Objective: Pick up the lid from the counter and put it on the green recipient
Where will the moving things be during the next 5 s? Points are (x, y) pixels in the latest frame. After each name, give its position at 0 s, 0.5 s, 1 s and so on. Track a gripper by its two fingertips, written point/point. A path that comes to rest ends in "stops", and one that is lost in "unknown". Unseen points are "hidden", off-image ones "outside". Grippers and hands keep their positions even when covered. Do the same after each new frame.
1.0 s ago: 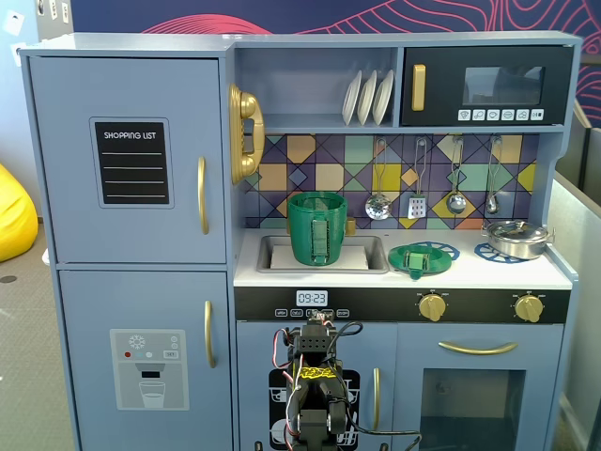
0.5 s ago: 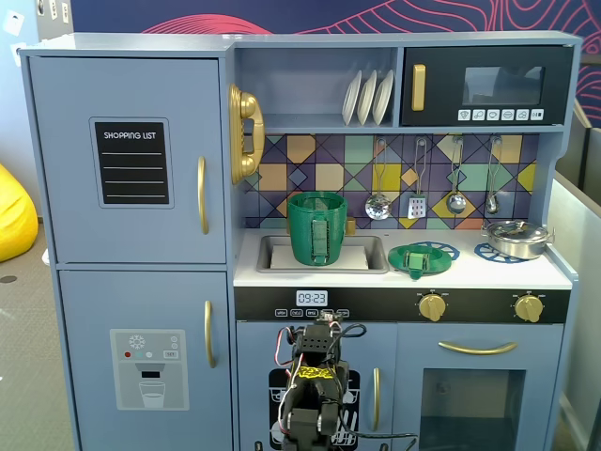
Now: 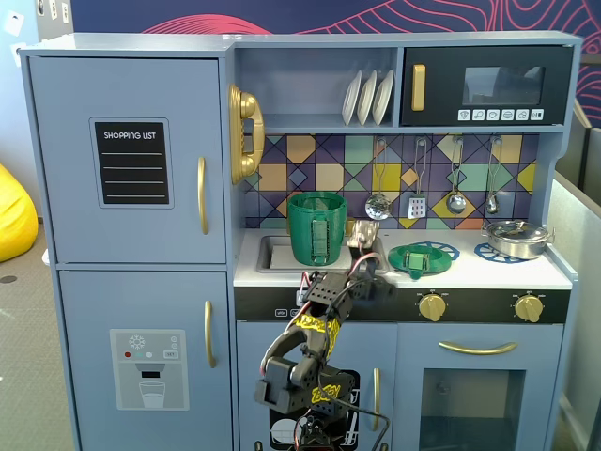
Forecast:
green round lid: (420, 259) (420, 259) (420, 259) (420, 258) (421, 249) (392, 210) (343, 190) (319, 188) (316, 191) (316, 194) (316, 196)
black robot gripper: (371, 276)/(391, 281) (393, 269)/(416, 269) (408, 264)/(430, 261) (409, 261)/(424, 260) (410, 252)/(425, 252) (383, 212)/(398, 213) (339, 189)/(354, 190) (319, 188)/(334, 188) (317, 191)/(332, 191) (318, 193)/(333, 193) (318, 195)/(335, 195)

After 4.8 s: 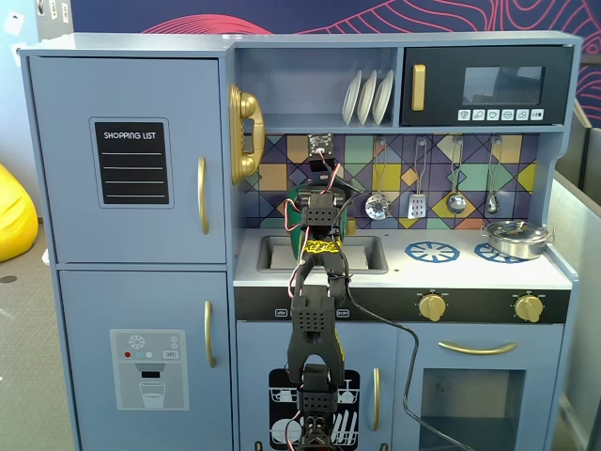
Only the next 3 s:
black robot gripper: (318, 195)/(333, 195) (318, 196)/(336, 196) (318, 194)/(338, 193) (317, 221)/(336, 221) (314, 296)/(329, 296) (312, 331)/(320, 331) (314, 326)/(319, 326)

